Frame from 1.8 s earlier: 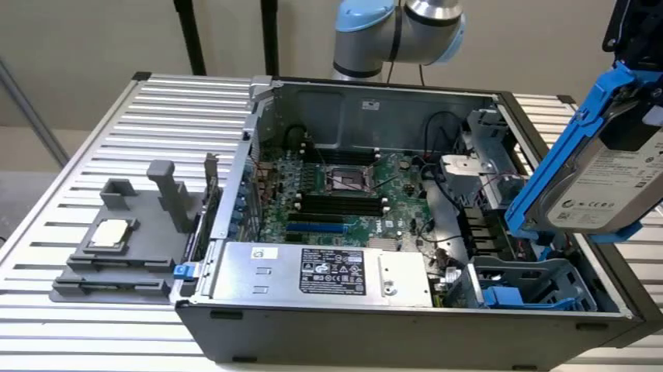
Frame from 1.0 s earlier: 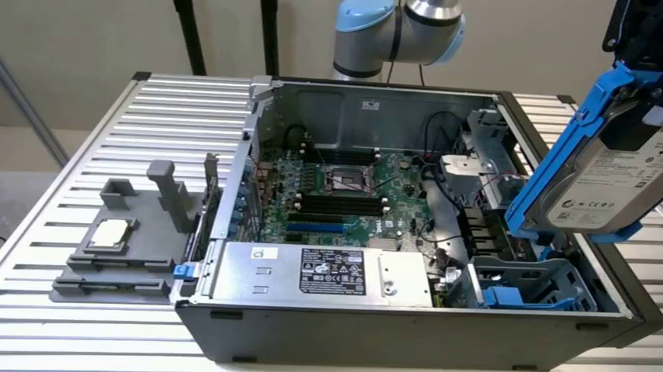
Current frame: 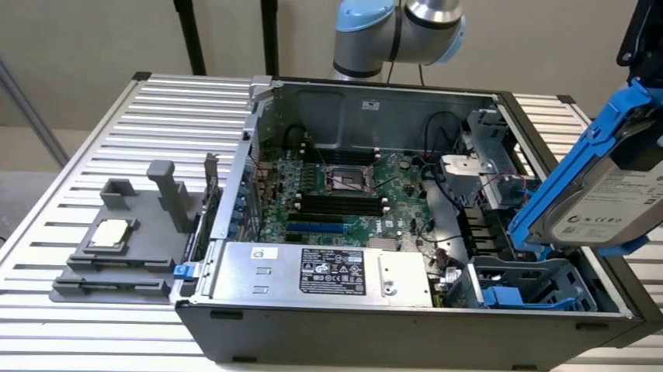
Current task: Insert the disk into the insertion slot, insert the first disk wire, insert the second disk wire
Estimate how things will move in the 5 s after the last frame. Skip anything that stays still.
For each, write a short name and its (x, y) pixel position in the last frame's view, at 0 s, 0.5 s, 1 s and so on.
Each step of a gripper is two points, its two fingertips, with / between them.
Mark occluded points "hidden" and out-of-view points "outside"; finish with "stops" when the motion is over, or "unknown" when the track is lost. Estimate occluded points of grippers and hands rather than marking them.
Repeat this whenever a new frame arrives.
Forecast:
hard disk in blue caddy: (629, 175) (622, 184) (615, 193) (608, 201) (600, 209) (593, 216) (588, 220) (584, 224) (580, 228) (576, 230) (573, 230)
gripper: (610, 138)/(629, 161) (608, 151)/(627, 175) (597, 160)/(614, 184) (587, 169)/(603, 193) (580, 178)/(595, 201) (573, 186)/(588, 209) (567, 193)/(580, 217) (561, 200)/(574, 223) stops

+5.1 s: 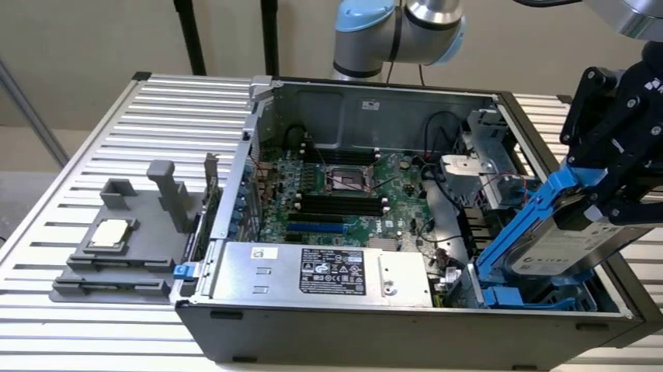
hard disk in blue caddy: (573, 229) (572, 231) (570, 234) (569, 236) (567, 239) (564, 242) (555, 251) (536, 267) (528, 276) (522, 283) (517, 289)
gripper: (557, 201)/(569, 224) (556, 203)/(568, 225) (555, 206)/(566, 228) (553, 208)/(565, 231) (551, 210)/(562, 233) (549, 213)/(559, 236) (545, 216)/(556, 239) (543, 216)/(554, 243) (541, 216)/(555, 246) (550, 216)/(564, 246) (552, 217)/(565, 245)

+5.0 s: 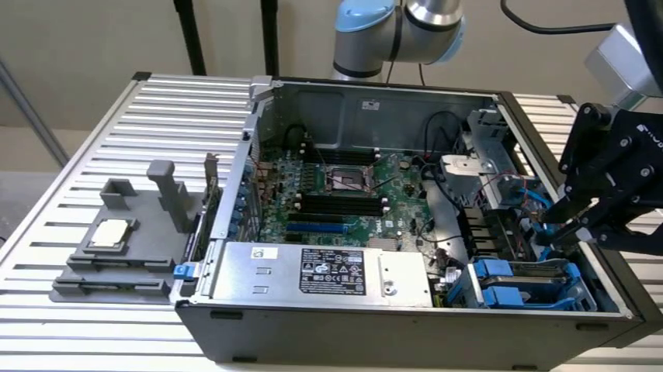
gripper: (552, 217)/(565, 245) (554, 224)/(561, 239) (554, 224)/(561, 239) (554, 224)/(561, 239) (557, 222)/(564, 237) (559, 224)/(566, 238) (565, 225)/(572, 239) (567, 226)/(574, 239) (558, 225)/(565, 237) (553, 229)/(560, 242) (545, 229)/(554, 248)

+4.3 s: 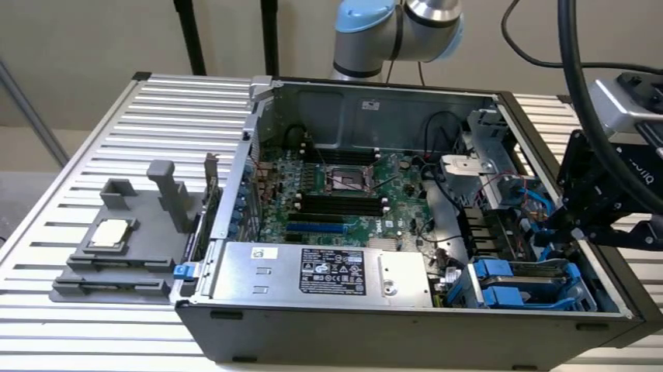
gripper: (555, 228)/(562, 240) (550, 231)/(556, 244) (538, 228)/(550, 252) (529, 229)/(541, 253) (531, 236)/(544, 261) (539, 248)/(553, 274) (550, 253)/(564, 280) (557, 252)/(571, 279) stops

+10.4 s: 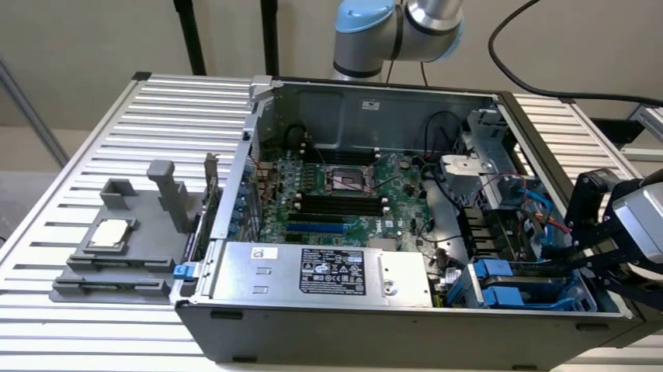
gripper: (560, 256)/(568, 270) (562, 260)/(565, 266) (562, 257)/(565, 263) (553, 254)/(556, 260) (542, 255)/(545, 261) (538, 256)/(541, 262) stops

